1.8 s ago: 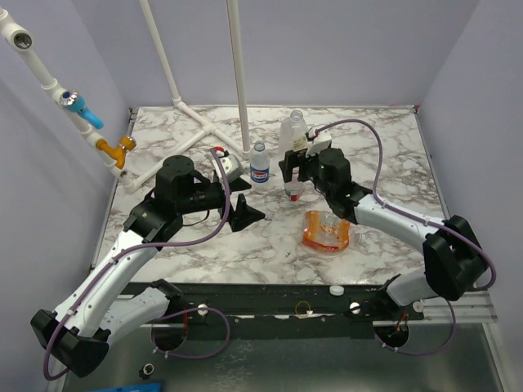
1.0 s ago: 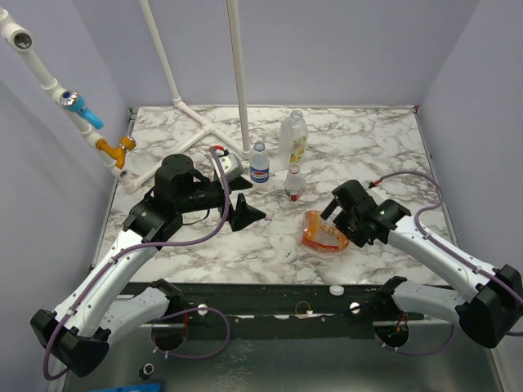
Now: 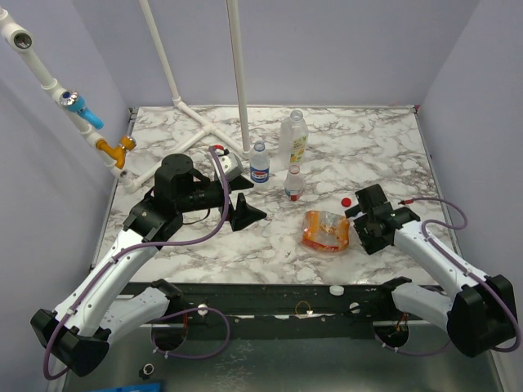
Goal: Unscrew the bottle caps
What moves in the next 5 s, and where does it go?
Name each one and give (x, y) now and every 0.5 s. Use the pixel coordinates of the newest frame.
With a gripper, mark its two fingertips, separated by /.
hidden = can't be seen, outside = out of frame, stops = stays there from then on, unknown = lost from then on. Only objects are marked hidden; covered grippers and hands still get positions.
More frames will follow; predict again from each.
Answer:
orange-labelled clear plastic bottle: (328, 232) (328, 232) (322, 230) (315, 223) (301, 207) (279, 197) (267, 196) (262, 185) (258, 165) (256, 156) (261, 162)
robot's left gripper: (255, 186)/(267, 214) (255, 186)/(267, 214) (255, 186)/(267, 213) (256, 186)/(268, 213) (261, 190)/(273, 214) (264, 195)/(275, 215) (266, 201)/(271, 209) (262, 189)/(268, 197) (255, 156)/(263, 167) (254, 152)/(262, 163) (263, 161)/(269, 171)
robot's right gripper: (351, 217)/(364, 243) (353, 219)/(365, 243) (349, 223)/(356, 236) (347, 216)/(351, 224) (335, 181)/(341, 186) (295, 157)/(302, 158) (276, 158)/(285, 156) (256, 131)/(285, 127) (263, 111)/(284, 108) (257, 113)/(264, 110) (262, 118)/(265, 114)

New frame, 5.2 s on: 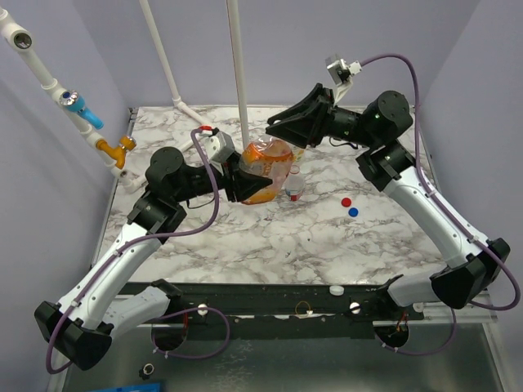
orange-labelled clear plastic bottle: (266, 169) (265, 161) (259, 149) (260, 155) (265, 169) (267, 181) (260, 160) (257, 157) (260, 165) (267, 184) (264, 170)
robot's left gripper: (267, 168)/(272, 179) (263, 158)/(270, 169) (257, 148)/(265, 157) (256, 146)/(265, 156) (272, 172)/(275, 183) (273, 180)/(276, 191) (259, 155)/(265, 164) (255, 152)/(262, 159) (261, 159)/(267, 167) (275, 192)/(275, 202) (270, 172)/(273, 181)
robot's right gripper: (266, 129)/(267, 122) (268, 102)/(285, 87) (256, 103)/(271, 96) (260, 102)/(264, 101) (263, 129)/(264, 122) (263, 142)/(265, 123) (260, 109)/(282, 94) (246, 115)/(259, 108) (248, 117)/(255, 113) (259, 155)/(258, 146) (255, 116)/(275, 95)

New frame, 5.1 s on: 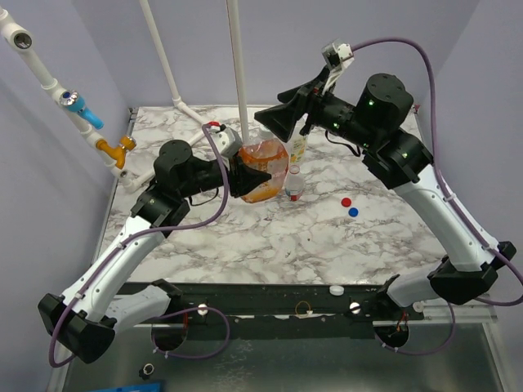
orange-labelled clear plastic bottle: (263, 167) (257, 161) (261, 170) (265, 180) (268, 181) (268, 183) (267, 186) (267, 188) (263, 176) (255, 164) (254, 166)
robot's left gripper: (267, 166)/(271, 174) (258, 157)/(265, 163) (264, 166)/(270, 173) (277, 202)/(275, 212) (272, 176)/(275, 185) (258, 154)/(264, 161) (257, 155)/(263, 162) (274, 191)/(275, 200) (268, 171)/(271, 179) (252, 159)/(258, 166) (253, 161)/(259, 168)
robot's right gripper: (255, 114)/(277, 96) (245, 116)/(254, 111) (249, 125)/(255, 120) (266, 169)/(264, 159) (263, 130)/(279, 107) (252, 118)/(271, 110) (254, 117)/(260, 115) (262, 155)/(262, 148) (261, 131)/(281, 114) (238, 122)/(265, 113) (252, 128)/(257, 125)

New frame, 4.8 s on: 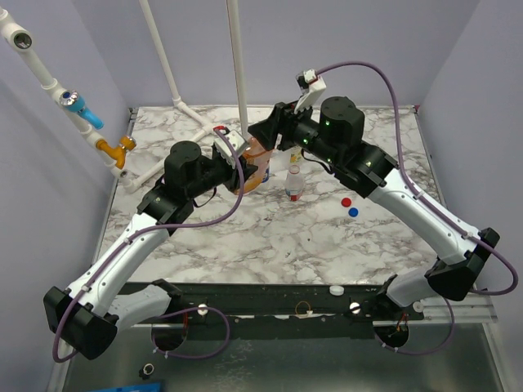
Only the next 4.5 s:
orange-labelled clear plastic bottle: (252, 164) (258, 169) (280, 203) (278, 218) (280, 223) (285, 219) stops
robot's left gripper: (252, 159)/(258, 167) (249, 159)/(268, 183) (245, 180)/(263, 204) (236, 185)/(257, 206) (225, 184)/(250, 197) (220, 182)/(246, 193) (198, 170)/(225, 176) (182, 170)/(208, 174) (177, 176)/(201, 176) (173, 182)/(197, 182)
robot's right gripper: (249, 128)/(264, 122) (259, 135)/(264, 132) (279, 171)/(284, 168) (275, 190)/(280, 187) (278, 197)/(284, 194) (276, 201)/(293, 189) (315, 153)/(346, 151) (382, 164)/(404, 181) (393, 172)/(417, 187) (381, 178)/(406, 189)

